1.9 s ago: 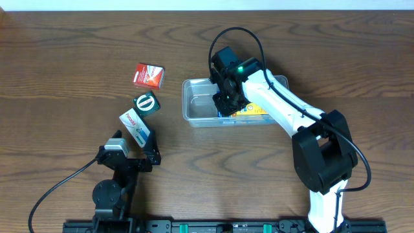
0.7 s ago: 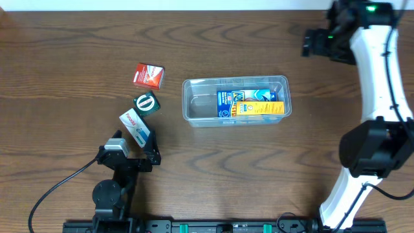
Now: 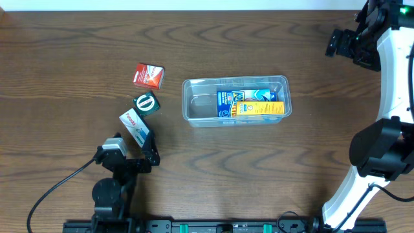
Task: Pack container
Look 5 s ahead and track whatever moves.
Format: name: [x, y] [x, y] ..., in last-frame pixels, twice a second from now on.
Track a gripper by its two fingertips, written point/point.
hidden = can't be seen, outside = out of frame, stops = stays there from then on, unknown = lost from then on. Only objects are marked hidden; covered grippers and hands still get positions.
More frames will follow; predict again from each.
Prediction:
white Panadol box: [136, 127] [136, 127] [136, 127] [136, 127] [136, 127] [136, 128] [136, 128] [137, 129] [146, 99] hidden hidden
robot's left gripper: [120, 134]/[150, 131] [114, 128]/[145, 117] [132, 127]/[160, 118] [127, 132]/[153, 118] [127, 136]/[152, 121] [128, 137]/[152, 122] [135, 133]/[145, 126] [134, 135]/[145, 129] [141, 97]/[155, 95] [179, 74]/[193, 77] [216, 63]/[229, 70]

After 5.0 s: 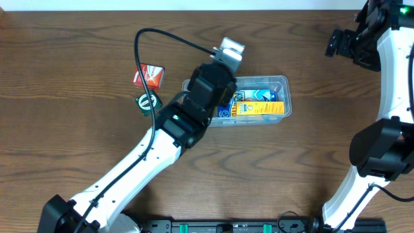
robot's left gripper: [216, 63]/[229, 70] [254, 67]/[265, 76] [256, 75]/[265, 85] [256, 80]/[261, 89] [264, 87]/[265, 102] [265, 86]/[266, 103] [247, 65]/[261, 88] [157, 63]/[190, 75] [113, 77]/[144, 66] [127, 65]/[158, 63] [127, 68]/[156, 68]

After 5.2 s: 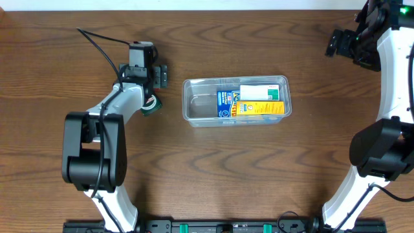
small red box: [149, 76] hidden hidden hidden hidden hidden [142, 76] [143, 76] [143, 76] [161, 75] [179, 73]
robot's left gripper: [130, 71]/[158, 71] [131, 72]/[159, 72] [139, 72]/[166, 74] [129, 70]/[157, 71] [131, 68]/[159, 70] [133, 71]/[160, 74] [125, 71]/[152, 74] [127, 74]/[155, 76] [131, 73]/[151, 74] [125, 56]/[147, 55] [166, 67]/[189, 69]

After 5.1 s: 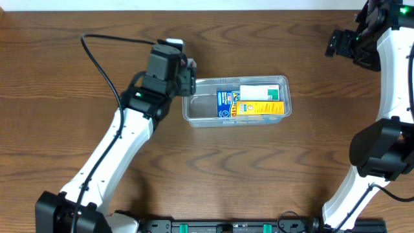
small red box: [182, 72] hidden hidden hidden hidden hidden hidden [204, 108] stops
robot's left gripper: [169, 71]/[193, 73] [196, 84]/[220, 88] [195, 90]/[218, 93] [195, 93]/[217, 96] [194, 96]/[216, 99] [194, 96]/[216, 99] [191, 95]/[219, 99] [191, 97]/[217, 100] [199, 100]/[202, 101] [203, 85]/[203, 85] [208, 98]/[209, 99]

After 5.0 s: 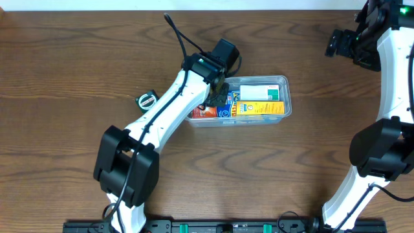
robot's left gripper: [209, 99]/[209, 99] [211, 108]/[212, 108] [212, 108]/[213, 108] [214, 108]/[215, 108] [214, 112]/[214, 112] [211, 103]/[211, 103] [199, 94]/[200, 94] [199, 104]/[200, 104] [197, 110]/[198, 110] stops

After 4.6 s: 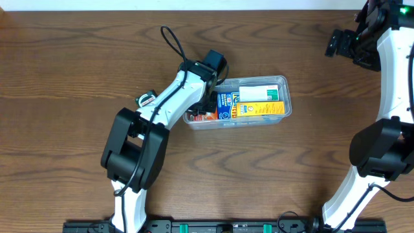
robot's left gripper: [198, 110]/[198, 110] [198, 109]/[199, 109] [199, 101]/[199, 101] [177, 84]/[193, 85] [134, 87]/[153, 84] [138, 89]/[161, 93] [137, 94]/[157, 101] [140, 95]/[159, 103] [139, 93]/[158, 102] [138, 95]/[157, 105] [138, 95]/[157, 106]

